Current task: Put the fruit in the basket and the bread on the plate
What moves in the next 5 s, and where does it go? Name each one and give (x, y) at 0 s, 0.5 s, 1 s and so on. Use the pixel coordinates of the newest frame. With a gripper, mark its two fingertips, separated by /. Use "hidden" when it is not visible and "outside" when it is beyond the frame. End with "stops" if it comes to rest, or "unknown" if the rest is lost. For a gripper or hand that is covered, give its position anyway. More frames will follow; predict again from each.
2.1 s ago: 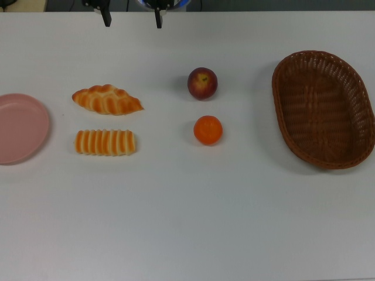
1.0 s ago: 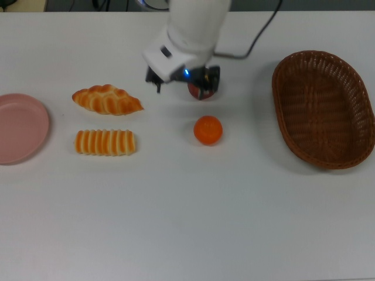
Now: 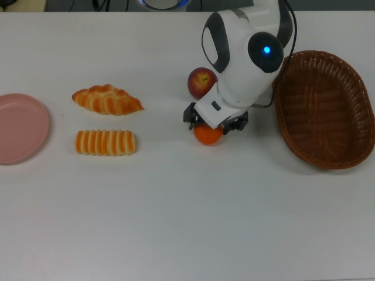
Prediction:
orange: (208, 130) (208, 132) (244, 121) (305, 96) (341, 108) (340, 110) stops
ridged bread roll: (105, 143) (105, 143) (105, 143) (105, 143) (105, 143) (105, 143) (105, 143) (105, 143) (102, 145) (68, 136) (22, 122)
gripper: (193, 127)/(224, 132) (195, 130)/(221, 135) (230, 118)/(260, 123) (289, 94)/(317, 97) (295, 89)/(328, 93) (235, 102)/(271, 113) (124, 101)/(151, 126) (109, 116)/(117, 147) (109, 132)/(114, 162) (75, 138)/(75, 156) (15, 109)/(12, 119)

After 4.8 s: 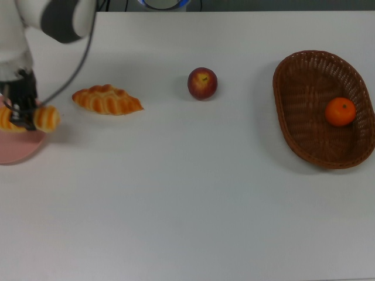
ridged bread roll: (28, 119) (14, 127) (11, 135) (12, 139) stops
red apple: (203, 83) (203, 83) (203, 83) (203, 83) (203, 83) (203, 83) (203, 83) (203, 83) (203, 83) (208, 79) (253, 59)
gripper: (35, 120)/(33, 130) (13, 119)/(11, 126) (13, 132)/(10, 146) (12, 118)/(12, 146) (87, 96)/(103, 122) (164, 91)/(195, 104) (184, 88)/(215, 96) (188, 87)/(219, 93) (189, 85)/(218, 90) (187, 82)/(215, 88) (238, 56)/(270, 60)

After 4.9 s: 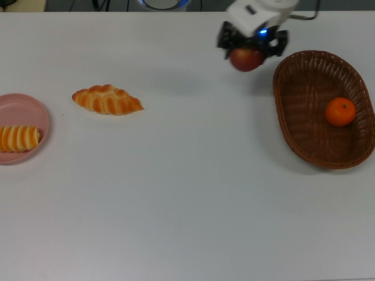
red apple: (247, 56) (288, 76) (301, 90) (313, 115) (311, 116) (312, 118) (319, 120) stops
croissant: (107, 101) (107, 101) (107, 101) (107, 101) (107, 101) (107, 101) (106, 100) (97, 100) (77, 97) (56, 96) (38, 103)
gripper: (226, 57)/(258, 62) (269, 75)/(297, 79) (286, 75)/(318, 80) (251, 69)/(288, 84) (142, 70)/(158, 100) (129, 89)/(135, 118) (107, 95)/(110, 124) (97, 99)/(103, 119) (73, 99)/(74, 105) (58, 96)/(58, 102) (24, 97)/(23, 103)

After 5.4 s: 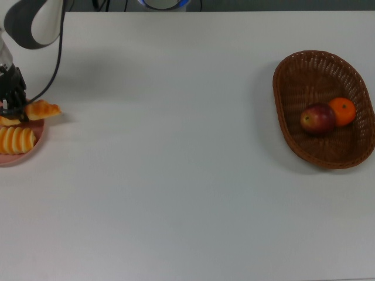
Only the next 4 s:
gripper: (26, 110)/(25, 120) (15, 103)/(10, 129) (102, 92)/(123, 118) (132, 61)/(170, 70) (104, 33)/(146, 37) (94, 28)/(137, 32) (92, 27)/(135, 32) (89, 28)/(132, 32) (86, 26)/(129, 30)

